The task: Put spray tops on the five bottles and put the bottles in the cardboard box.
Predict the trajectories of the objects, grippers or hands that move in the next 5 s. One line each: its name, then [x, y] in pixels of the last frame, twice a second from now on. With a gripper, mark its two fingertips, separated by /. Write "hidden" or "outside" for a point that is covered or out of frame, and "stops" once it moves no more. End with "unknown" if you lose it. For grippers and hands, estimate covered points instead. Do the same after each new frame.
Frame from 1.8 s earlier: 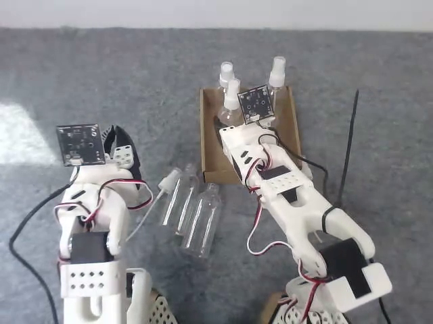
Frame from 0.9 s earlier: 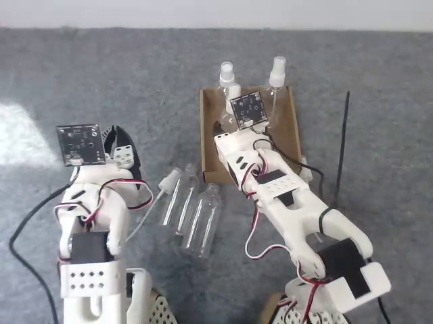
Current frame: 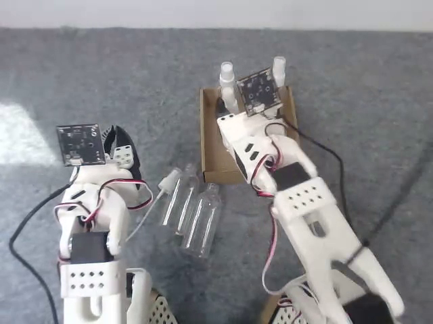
clear plastic bottle: [203, 221] [203, 221] [203, 221] [213, 220] [267, 203] [337, 196] [386, 202] [399, 206] [405, 206] [409, 203] [414, 201]
white spray top with tube: [158, 198] [158, 198] [158, 198] [158, 198] [158, 198] [158, 198] [157, 198] [150, 196] hidden [127, 177] [127, 177]
left gripper: [112, 126]/[117, 126] [112, 126]/[117, 126] [112, 126]/[117, 126] [112, 126]/[117, 126] [120, 142]/[133, 144] [137, 159]/[157, 162] [154, 172]/[174, 176] [152, 177]/[166, 182] [135, 164]/[146, 167] [126, 156]/[136, 159] [124, 155]/[135, 158]
right gripper: [219, 98]/[264, 91] [203, 178]/[239, 161] [190, 218]/[223, 204] [201, 224]/[226, 212] [258, 211]/[281, 198] [327, 204]/[351, 193] [370, 209]/[398, 199] [379, 210]/[409, 199] [387, 207]/[416, 198] [391, 195]/[418, 187] [392, 190]/[420, 183]

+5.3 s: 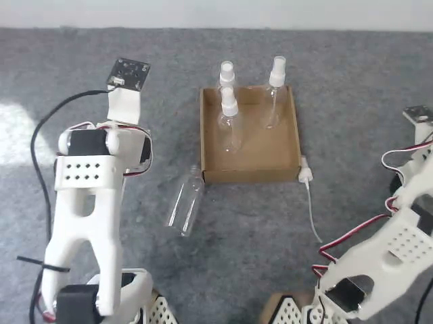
clear plastic bottle: [417, 200] hidden [193, 196] [197, 197] [201, 198] [203, 198] [205, 196] [209, 191] [212, 189] [216, 185] [216, 179]
white spray top with tube: [127, 177] [118, 169] [110, 126] [123, 114] [137, 117] [146, 120] [166, 134] [186, 150] [200, 162] [203, 161] [202, 153]
left gripper: [124, 155]/[135, 158] [115, 120]/[129, 120] [81, 93]/[101, 87] [90, 85]/[108, 77] [107, 87]/[125, 79] [118, 89]/[135, 83] [143, 105]/[159, 101] [170, 125]/[186, 125] [188, 141]/[203, 144] [189, 141]/[205, 145] [179, 138]/[202, 142]
right gripper: [393, 190]/[420, 184] [366, 140]/[392, 138] [234, 176]/[255, 157] [182, 204]/[201, 176] [173, 206]/[194, 176] [174, 205]/[195, 176] [178, 204]/[199, 175] [186, 200]/[207, 170] [192, 199]/[210, 168] [197, 191]/[216, 160] [196, 182]/[218, 154]

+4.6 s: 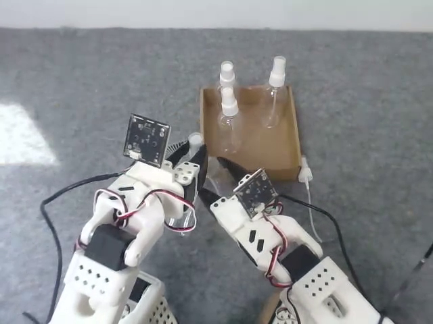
clear plastic bottle: [216, 184] [216, 178] [227, 168] [232, 138] [234, 123] [239, 125] [261, 121] [281, 118] [278, 121] stops
white spray top with tube: [204, 160] [202, 151] [214, 138] [223, 104] [227, 84] [234, 84] [261, 84] [286, 85] [282, 93] stops
left gripper: [189, 141]/[205, 144] [177, 137]/[202, 141] [170, 139]/[207, 147] [168, 145]/[207, 156] [170, 146]/[210, 161] [174, 144]/[222, 165] [165, 137]/[199, 150] [156, 131]/[174, 134] stops
right gripper: [198, 188]/[217, 157] [195, 181]/[218, 153] [204, 165]/[232, 144] [210, 131]/[244, 118] [213, 113]/[248, 101] [217, 112]/[252, 97] [242, 105]/[275, 94] [265, 99]/[297, 93] [263, 105]/[294, 100] [264, 106]/[295, 101] [266, 106]/[297, 102]

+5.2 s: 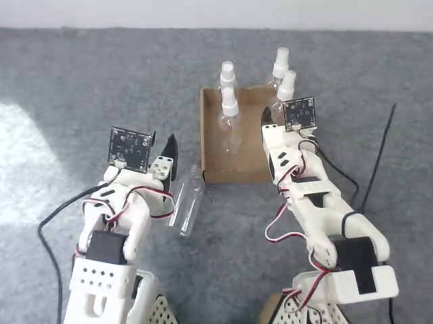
clear plastic bottle: [186, 202] [186, 202] [186, 202] [186, 202] [186, 202] [186, 202] [188, 200] [196, 193] [205, 186] [233, 183] [292, 184]
left gripper: [155, 131]/[173, 134] [155, 131]/[173, 134] [155, 131]/[173, 134] [154, 131]/[172, 134] [154, 131]/[172, 134] [84, 127]/[101, 128] [27, 126]/[44, 125] [22, 136]/[40, 133] [17, 146]/[36, 141] [29, 156]/[48, 151] [67, 165]/[87, 162]
right gripper: [267, 107]/[298, 103] [267, 107]/[299, 103] [268, 107]/[314, 105] [271, 101]/[318, 100] [273, 94]/[322, 95] [219, 149]/[259, 137] [178, 192]/[210, 171] [186, 192]/[215, 172] [194, 191]/[219, 173] [221, 188]/[245, 173] [274, 182]/[302, 171]

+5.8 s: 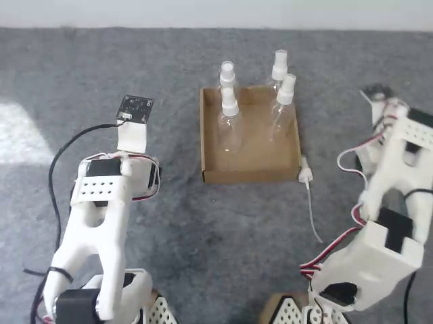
white spray top with tube: [309, 190] [309, 190] [309, 190] [309, 190] hidden hidden hidden hidden hidden [190, 187] [186, 187]
left gripper: [129, 180]/[147, 182] [129, 180]/[147, 182] [129, 180]/[147, 182] [129, 180]/[147, 182] [129, 180]/[147, 182] [129, 180]/[147, 182] [129, 180]/[147, 182] [111, 175]/[131, 175] [75, 167]/[96, 163] [48, 161]/[68, 154] [61, 160]/[82, 156]
right gripper: [359, 171]/[394, 167] [325, 164]/[359, 157] [303, 184]/[335, 170] [301, 185]/[328, 172] [313, 180]/[331, 171] [315, 176]/[328, 169] [316, 172]/[327, 167] [307, 153]/[318, 148] [240, 156]/[250, 151] [168, 172]/[177, 166] [178, 170]/[190, 162]

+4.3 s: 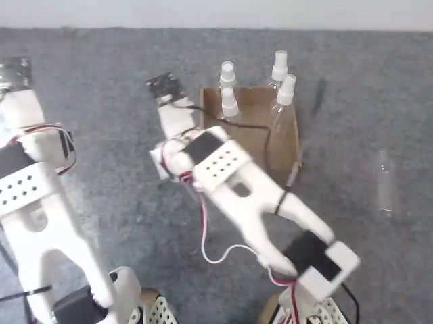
clear plastic bottle: [386, 185] [386, 185] [386, 185] hidden [386, 185] hidden hidden hidden [399, 174] hidden hidden
white spray top with tube: [194, 187] [184, 187] [188, 186] [189, 186] [189, 186] [186, 191] [177, 196] [168, 193] [159, 191] [139, 167] [115, 137]
left gripper: [46, 161]/[66, 154] [50, 161]/[70, 155] [77, 159]/[99, 156] [123, 170]/[146, 167] [139, 173]/[165, 169] [154, 173]/[176, 169] [162, 170]/[177, 168] [157, 166]/[171, 164] [152, 162]/[164, 161] [122, 137]/[138, 133] [85, 108]/[107, 100]
right gripper: [170, 171]/[180, 166] [163, 173]/[173, 167] [200, 165]/[216, 154] [336, 187]/[362, 178] [375, 193]/[403, 185] [373, 189]/[399, 182] [372, 185]/[399, 178] [374, 179]/[400, 171] [376, 172]/[402, 165] [339, 159]/[364, 150] [291, 143]/[316, 132]

